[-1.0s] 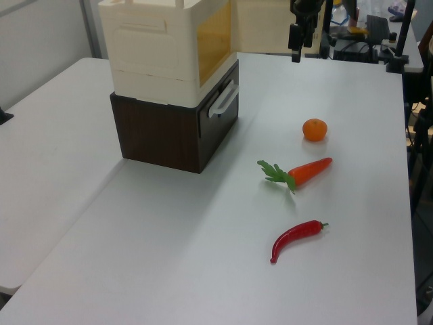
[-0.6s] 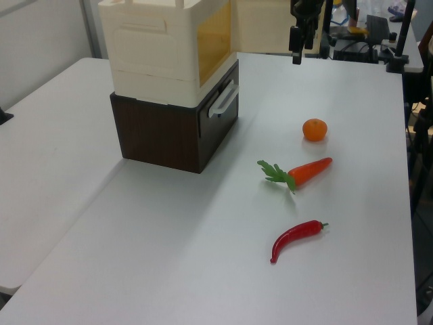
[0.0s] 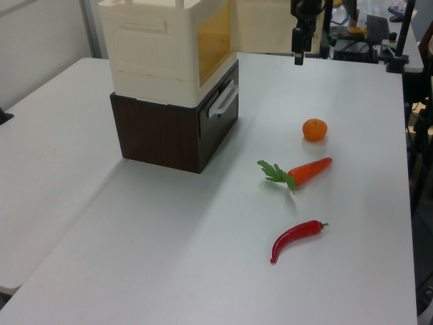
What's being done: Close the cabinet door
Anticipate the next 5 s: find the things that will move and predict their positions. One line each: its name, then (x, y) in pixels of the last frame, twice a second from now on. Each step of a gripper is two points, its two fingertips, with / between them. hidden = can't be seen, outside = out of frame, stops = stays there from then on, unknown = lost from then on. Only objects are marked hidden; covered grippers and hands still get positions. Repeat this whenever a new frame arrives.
cream cabinet door: (279, 25) (279, 25) (279, 25) (279, 25) (279, 25) (279, 25) (278, 29) (263, 34) (228, 41) (218, 41) (217, 41)
gripper: (306, 53)/(298, 65) (303, 62)/(303, 62) (302, 53)/(302, 53) (300, 10)/(300, 10) outside outside (287, 4)/(286, 4) (260, 11)/(260, 11) (237, 13)/(237, 13) (231, 13)/(231, 13) (231, 15)/(231, 15)

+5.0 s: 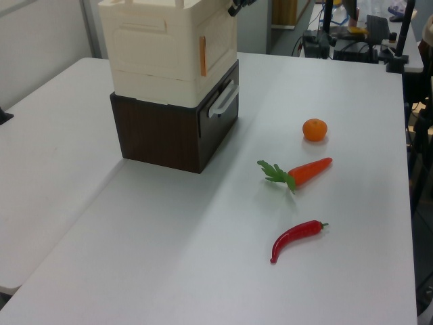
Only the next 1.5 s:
gripper: (231, 15)/(231, 15) (251, 37)/(251, 37) (295, 53)/(295, 53) (314, 55)/(313, 57)

